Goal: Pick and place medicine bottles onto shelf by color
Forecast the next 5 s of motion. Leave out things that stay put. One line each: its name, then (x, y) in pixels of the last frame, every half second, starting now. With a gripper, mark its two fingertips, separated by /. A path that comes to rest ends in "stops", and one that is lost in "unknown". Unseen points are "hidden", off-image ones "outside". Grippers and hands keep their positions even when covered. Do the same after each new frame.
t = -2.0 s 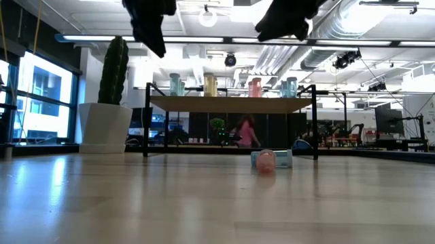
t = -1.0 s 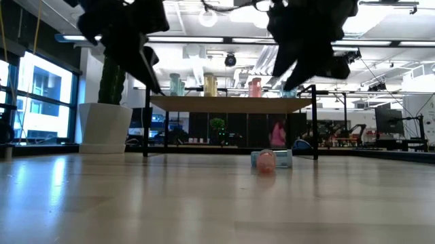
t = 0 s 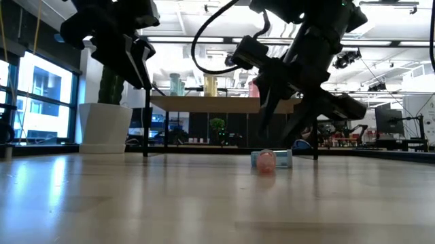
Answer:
pink medicine bottle: (266, 161) (266, 161) (266, 161) (262, 154) (258, 144) (239, 34) hidden hidden hidden hidden hidden
robot's left gripper: (151, 89)/(144, 89) (151, 89)/(143, 89) (151, 89)/(143, 89) (151, 89)/(143, 89) (150, 90)/(143, 89) (177, 64)/(171, 59) outside outside outside outside outside
robot's right gripper: (259, 135)/(277, 145) (258, 136)/(280, 147) (257, 161)/(283, 173) (270, 171)/(287, 178) (264, 155)/(272, 160) (242, 48)/(245, 57) outside outside outside outside outside

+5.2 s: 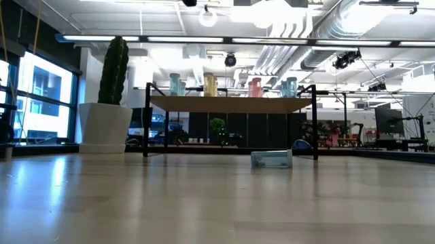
pink medicine bottle: hidden (220, 1) (222, 9) (225, 14) (226, 13) (226, 15) (233, 12) (252, 14) (261, 47) (265, 79) (273, 81)
robot's left gripper: outside outside (224, 11)/(225, 7) (229, 22)/(230, 18) (230, 17)/(231, 14) (230, 18)/(231, 15) (227, 24)/(230, 19) (200, 10)/(205, 8) (180, 26)/(183, 20) (178, 43)/(181, 39) (178, 44)/(180, 40)
robot's right gripper: outside outside outside outside/(223, 3) outside/(225, 9) outside/(224, 5) (226, 1)/(227, 6) outside (258, 39)/(261, 42) (250, 61)/(253, 64) (268, 76)/(271, 78)

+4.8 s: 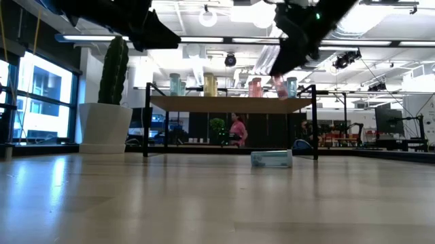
pink medicine bottle: (280, 86) (262, 75) (259, 82) stops
robot's left gripper: (178, 44)/(180, 40) (178, 44)/(180, 40) (178, 44)/(180, 40) (178, 44)/(180, 40) (178, 44)/(180, 40) (178, 44)/(180, 40) (189, 41)/(189, 34) (224, 56)/(224, 51) (258, 92)/(258, 93) (264, 127)/(264, 131) (264, 157)/(264, 164)
robot's right gripper: (269, 73)/(272, 74) (257, 64)/(260, 66) (253, 71)/(257, 73) (253, 78)/(256, 79) (252, 78)/(258, 81) (251, 73)/(256, 75) (249, 51)/(253, 54) (249, 28)/(254, 32) stops

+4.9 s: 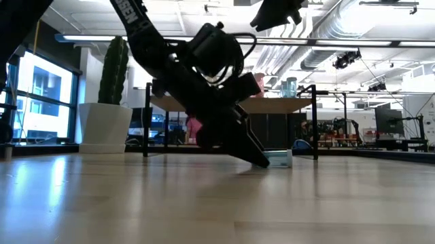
blue medicine bottle: (272, 159) (276, 155) (294, 122) (312, 53) (305, 35) (305, 29) (305, 28) (304, 32) (302, 37) (300, 46) (298, 62)
robot's left gripper: (263, 155)/(262, 162) (264, 160)/(264, 163) (283, 133)/(285, 134) (308, 57)/(312, 54) (302, 45)/(307, 42) (300, 32)/(305, 29) (298, 34)/(304, 31) (296, 39)/(305, 35) (284, 54)/(294, 51) (245, 57)/(251, 51) (218, 39)/(222, 32)
robot's right gripper: (251, 26)/(256, 31) (257, 19)/(262, 23) (298, 5)/(301, 13) (302, 4)/(307, 18) (305, 15)/(311, 29) (304, 18)/(311, 31) (305, 20)/(308, 28) (305, 21)/(308, 28) (304, 28)/(307, 34) (298, 29)/(301, 33) (294, 51)/(297, 53)

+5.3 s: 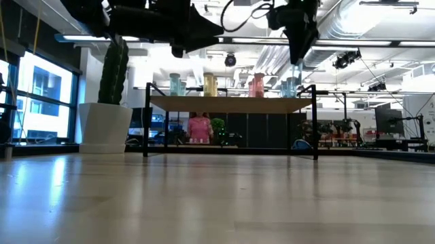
blue medicine bottle: (297, 72) (296, 77) (294, 81) (293, 83) stops
robot's left gripper: (217, 39)/(222, 32) (218, 39)/(222, 32) (218, 39)/(223, 31) (218, 39)/(223, 31) (218, 39)/(223, 31) (218, 39)/(223, 31) (218, 39)/(223, 31) (218, 39)/(223, 31) (215, 29)/(218, 20) (155, 12)/outside (131, 60)/(126, 54)
robot's right gripper: (294, 64)/(296, 65) (292, 70)/(295, 71) (292, 76)/(295, 76) (291, 77)/(294, 77) (289, 77)/(292, 78) (291, 80)/(294, 80) (290, 82)/(294, 81) (290, 75)/(294, 75) (288, 57)/(292, 59) (288, 8)/(288, 15) (316, 55)/(315, 60)

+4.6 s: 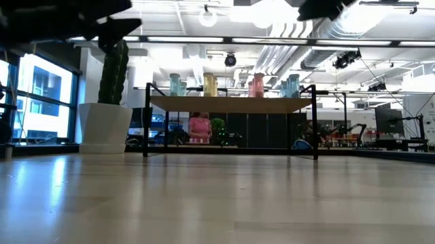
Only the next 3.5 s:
robot's left gripper: (146, 18)/(138, 3) (129, 67)/(125, 63) (127, 70)/(122, 63) (126, 77)/(118, 71) stops
robot's right gripper: (294, 12)/(293, 18) (319, 67)/(319, 72) (330, 85)/(331, 90) stops

